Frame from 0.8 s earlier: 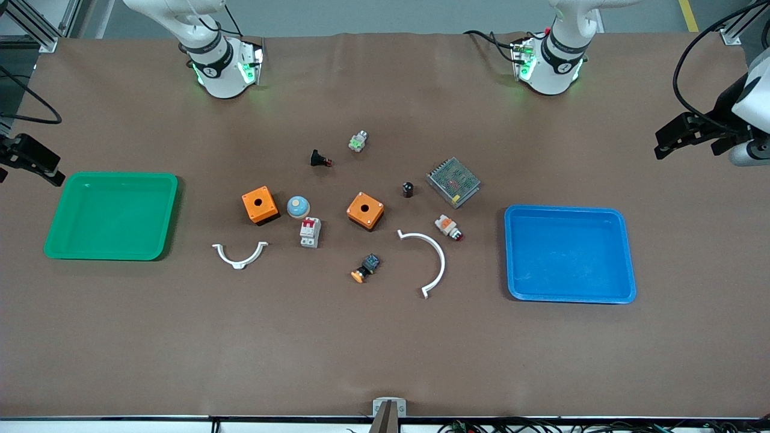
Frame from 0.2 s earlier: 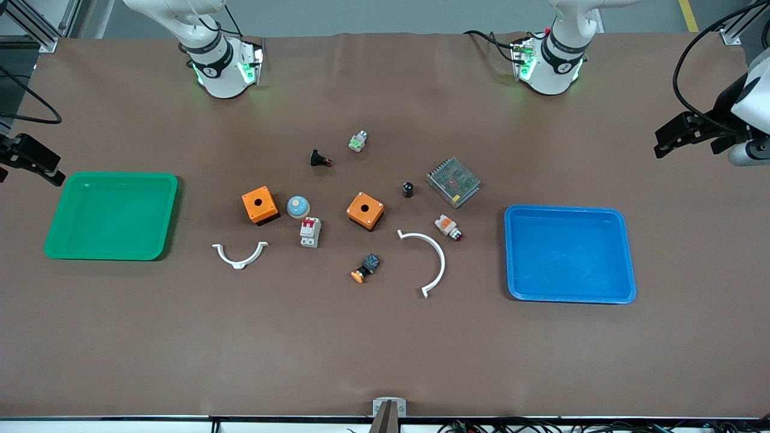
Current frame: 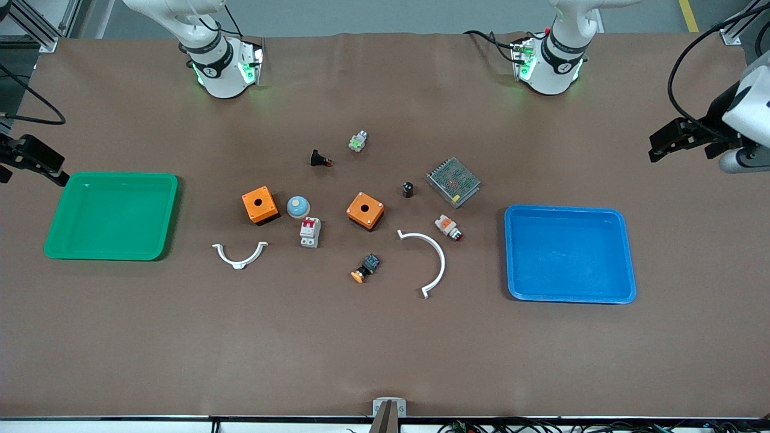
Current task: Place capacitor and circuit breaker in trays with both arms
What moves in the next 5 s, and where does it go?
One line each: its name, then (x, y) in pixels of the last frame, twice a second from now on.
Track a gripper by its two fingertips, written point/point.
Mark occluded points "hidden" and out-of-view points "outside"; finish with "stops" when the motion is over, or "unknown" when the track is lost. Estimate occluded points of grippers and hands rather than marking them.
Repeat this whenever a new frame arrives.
white and red circuit breaker: (310, 232) (310, 232) (310, 232) (310, 232) (310, 232) (310, 232) (310, 232) (310, 232) (310, 232) (308, 229) (233, 217)
small black capacitor: (408, 189) (408, 189) (408, 189) (408, 189) hidden hidden hidden hidden hidden (558, 256) (594, 257)
robot's left gripper: (652, 158)/(704, 154) (572, 181)/(617, 177) (478, 204)/(514, 194) (425, 205)/(455, 190) (403, 205)/(429, 189) (393, 204)/(417, 190) (395, 198)/(416, 184) (400, 194)/(409, 188) (420, 214)/(429, 207) (517, 248)/(526, 239) (603, 259)/(612, 250)
robot's right gripper: (11, 179)/(65, 182) (66, 197)/(117, 196) (127, 215)/(174, 210) (204, 231)/(244, 224) (262, 233)/(298, 231) (286, 235)/(318, 235) (296, 228)/(327, 229) (297, 227)/(327, 229) (295, 232)/(315, 233) (304, 231)/(318, 232) (233, 210)/(250, 211)

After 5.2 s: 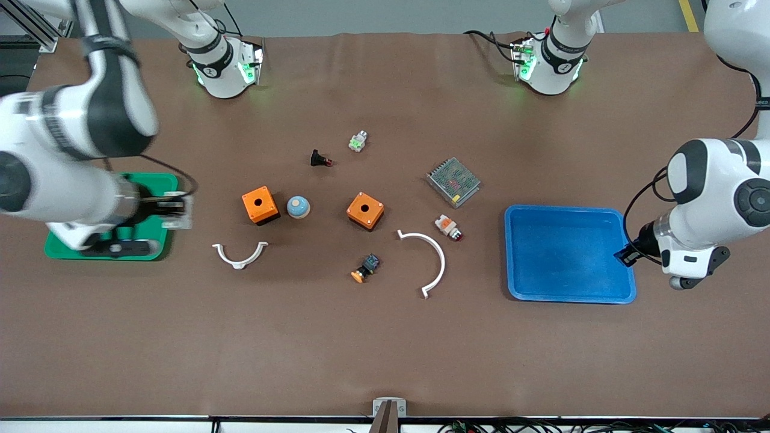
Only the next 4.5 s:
white and red circuit breaker: (178, 210) (102, 217) (98, 225) (100, 225) (102, 223) stops
small black capacitor: (621, 257) (630, 258) (615, 261) (589, 261) (580, 261) stops
robot's left gripper: (618, 257)/(628, 250) (633, 258)/(642, 251) (613, 262)/(622, 256) (580, 264)/(589, 258) (575, 263)/(590, 254) (613, 277)/(642, 259) (663, 261)/(705, 247) (675, 225)/(723, 215) (654, 185)/(703, 177) (642, 160)/(690, 152)
robot's right gripper: (164, 211)/(181, 210) (79, 219)/(95, 217) (84, 224)/(98, 223) (83, 225)/(97, 224) (92, 219)/(106, 219) (63, 215)/(96, 215) (45, 181)/(88, 183) (92, 169)/(137, 171) (50, 172)/(97, 173) (4, 168)/(58, 171)

